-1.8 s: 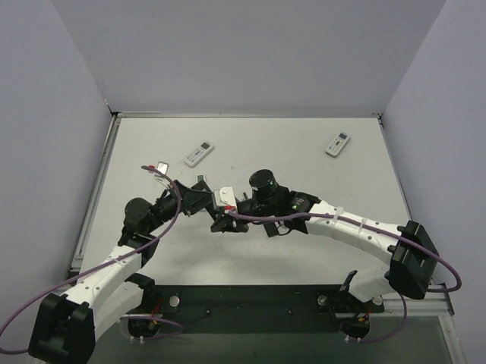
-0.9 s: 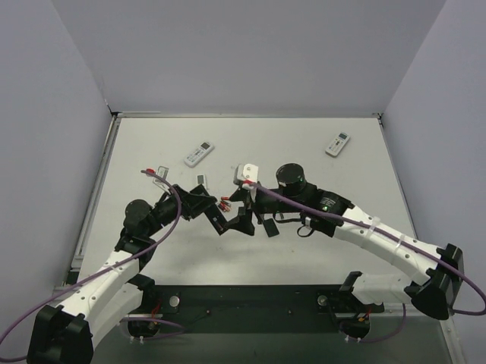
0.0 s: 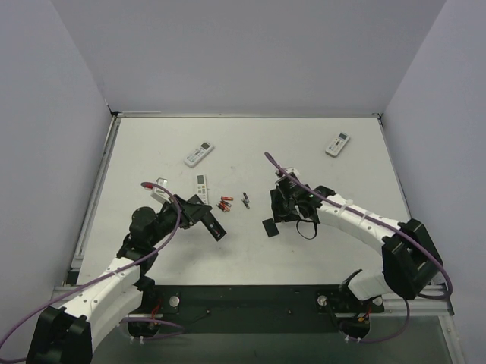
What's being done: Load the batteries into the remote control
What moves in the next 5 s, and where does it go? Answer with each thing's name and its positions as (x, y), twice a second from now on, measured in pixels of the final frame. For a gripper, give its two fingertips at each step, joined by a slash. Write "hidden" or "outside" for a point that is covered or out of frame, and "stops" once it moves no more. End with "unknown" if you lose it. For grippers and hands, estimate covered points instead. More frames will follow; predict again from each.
robot's left gripper: (209, 207)/(211, 206) (209, 208)/(211, 207) (209, 208)/(211, 207) (210, 206)/(212, 205) (212, 206)/(214, 205) (215, 205)/(216, 203) (217, 204)/(217, 203) (218, 205)/(218, 204) stops
robot's right gripper: (276, 218)/(287, 217) (279, 220)/(283, 220) (282, 220)/(283, 220) (274, 213)/(275, 213) (240, 218)/(240, 218) (233, 231)/(233, 231) (230, 231)/(230, 230) (230, 233)/(231, 233) (229, 232)/(231, 230) (227, 231)/(233, 225) (242, 242)/(241, 230)

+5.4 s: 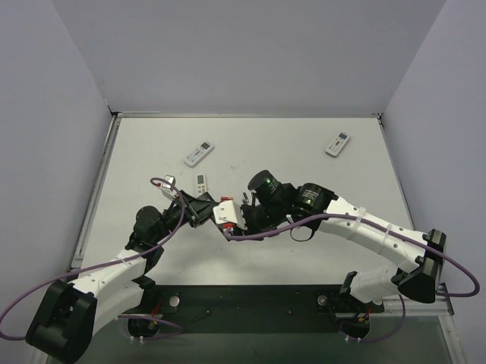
black remote control: (216, 216) (217, 216) (217, 216) (216, 216) (215, 216) (214, 217) (212, 219) (207, 222) (208, 218) (209, 211) (210, 207)
small dark battery: hidden hidden hidden hidden hidden hidden (221, 231) (217, 233) (218, 230) (219, 223) (219, 220)
robot's left gripper: (222, 206)/(222, 204) (222, 207)/(222, 205) (222, 206)/(223, 204) (222, 206)/(222, 204) (219, 206)/(220, 204) (221, 207)/(221, 205) (216, 207)/(218, 206) (206, 211)/(208, 209) (209, 209)/(211, 207) (214, 196)/(214, 197) (214, 195)/(214, 195)
robot's right gripper: (235, 238)/(234, 232) (233, 236)/(232, 232) (231, 235)/(231, 233) (231, 232)/(231, 232) (231, 232)/(231, 232) (225, 216)/(225, 216) (239, 209)/(248, 197) (261, 229)/(277, 220) (228, 232)/(242, 220) (222, 229)/(227, 221) (222, 229)/(223, 228)

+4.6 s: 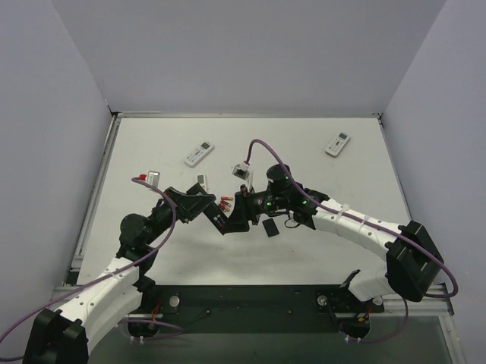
black remote control: (210, 209) (210, 207) (210, 209) (205, 218) (204, 222) (204, 223) (206, 224) stops
small dark battery: (219, 221) (219, 220) (219, 221) (216, 230) (214, 234) (215, 235) (216, 235) (218, 233) hidden hidden hidden
robot's left gripper: (214, 196)/(214, 196) (214, 194)/(214, 195) (213, 196)/(214, 196) (205, 208)/(207, 206) (203, 212)/(205, 210) (204, 214)/(206, 212) (205, 215)/(207, 213) (207, 212)/(208, 210) stops
robot's right gripper: (222, 230)/(225, 224) (222, 229)/(222, 228) (224, 231)/(229, 221) (246, 218)/(263, 209) (258, 232)/(275, 225) (265, 236)/(276, 231) (268, 237)/(275, 234) (235, 224)/(242, 218) (225, 234)/(230, 227) (221, 237)/(226, 230) (222, 239)/(227, 232)

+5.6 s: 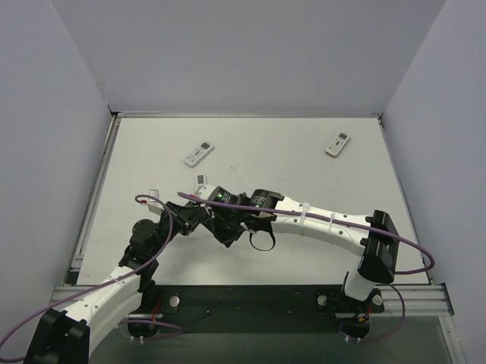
robot's right gripper: (221, 239)/(227, 232) (220, 240)/(227, 231) (218, 238)/(225, 229) (218, 236)/(222, 230) (215, 233)/(219, 228) (212, 231)/(216, 227) (205, 224)/(210, 218) (223, 234)/(235, 219) (224, 241)/(236, 226) (225, 241)/(234, 229) (227, 239)/(231, 234)

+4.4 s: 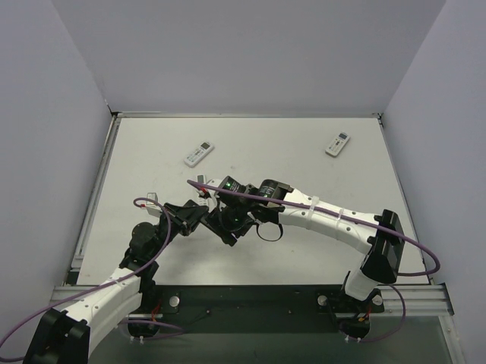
black remote control: (210, 222) (209, 221) (206, 218) (205, 218) (210, 213) (215, 209) (216, 212) stops
black battery cover: (228, 237) (227, 235) hidden hidden hidden hidden (224, 225) stops
robot's left gripper: (207, 209)/(207, 206) (207, 208)/(207, 206) (207, 208)/(207, 206) (205, 208)/(205, 205) (212, 209)/(213, 206) (220, 200)/(221, 197) (221, 204)/(222, 201) stops
robot's right gripper: (225, 241)/(235, 229) (226, 240)/(231, 233) (230, 235)/(231, 233) (240, 234)/(240, 233) (249, 218)/(250, 216) (237, 224)/(237, 223) (233, 222)/(233, 221) stops

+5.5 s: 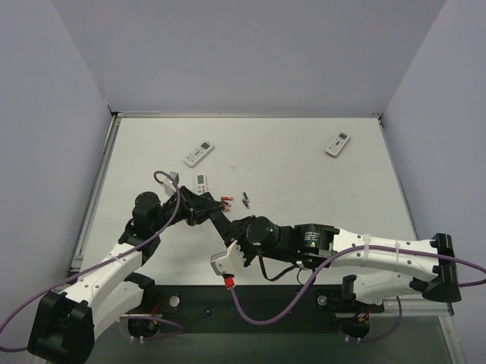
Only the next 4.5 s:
black remote control: (217, 216) (217, 215) (217, 215) (213, 214) (210, 213) (208, 212) stops
robot's left gripper: (221, 207)/(222, 203) (221, 206)/(221, 203) (221, 205)/(221, 202) (216, 205)/(216, 202) (211, 202)/(211, 199) (210, 200)/(209, 198) stops
robot's right gripper: (233, 228)/(231, 225) (235, 231)/(232, 226) (236, 235)/(231, 225) (240, 237)/(236, 216) (223, 219)/(238, 193) (216, 223)/(234, 204) (213, 226)/(227, 212) (214, 226)/(223, 216) (214, 226)/(220, 219) (212, 226)/(219, 219)

